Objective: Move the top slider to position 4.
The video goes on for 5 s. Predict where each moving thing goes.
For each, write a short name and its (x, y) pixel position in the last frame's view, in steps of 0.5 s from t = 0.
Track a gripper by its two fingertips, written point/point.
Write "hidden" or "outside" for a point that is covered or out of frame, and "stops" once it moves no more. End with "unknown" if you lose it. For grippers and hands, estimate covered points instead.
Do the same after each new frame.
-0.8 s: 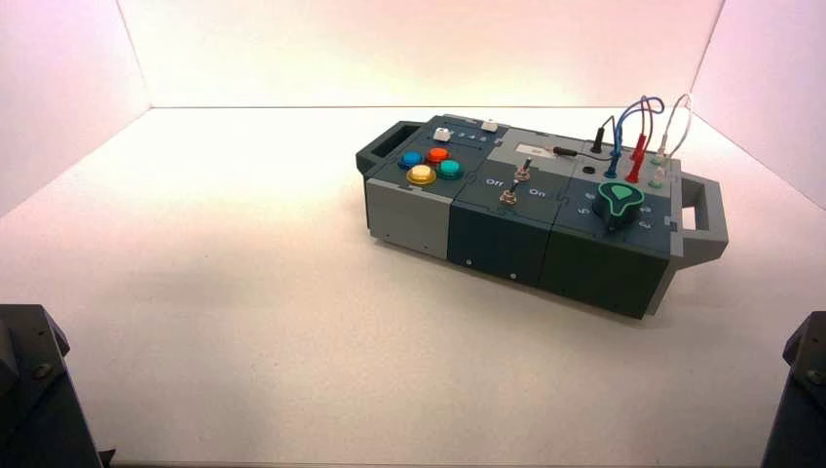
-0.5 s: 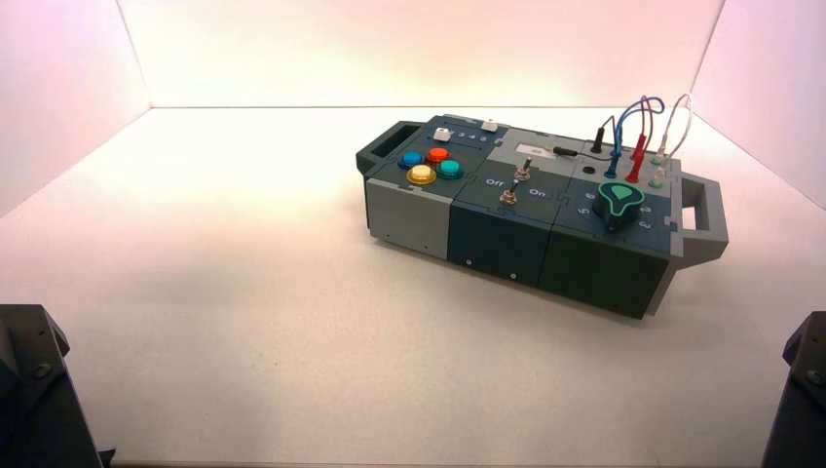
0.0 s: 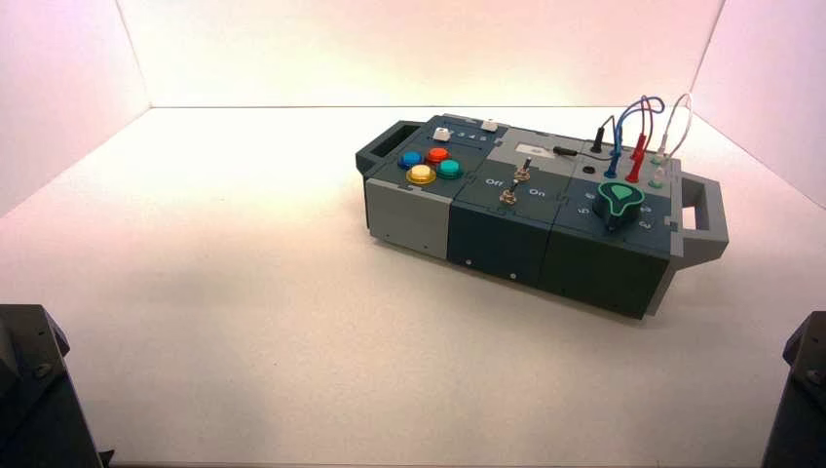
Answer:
robot's right gripper: outside (624, 28)/(624, 28) (561, 77)/(561, 77) (524, 99)/(525, 99) (501, 116)/(502, 116) (494, 120)/(494, 120) stops

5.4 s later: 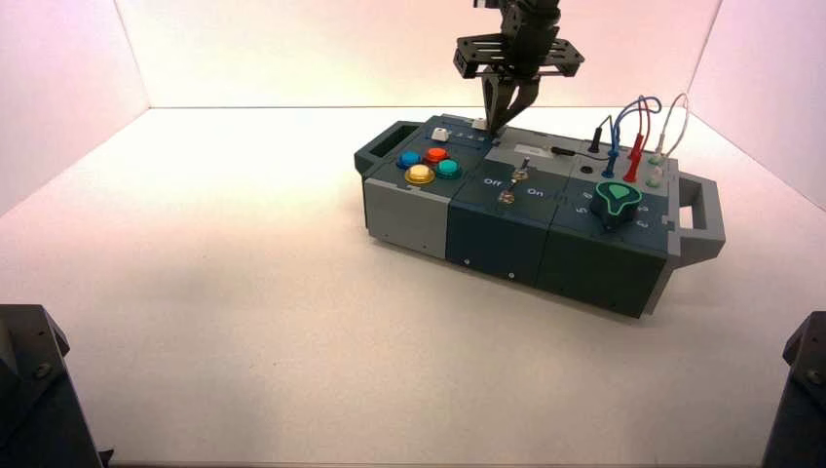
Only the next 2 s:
robot's right gripper: (487, 122)/(488, 122) (487, 122)/(488, 122) (487, 123)/(489, 123) (497, 121)/(497, 121) (505, 90)/(505, 90)

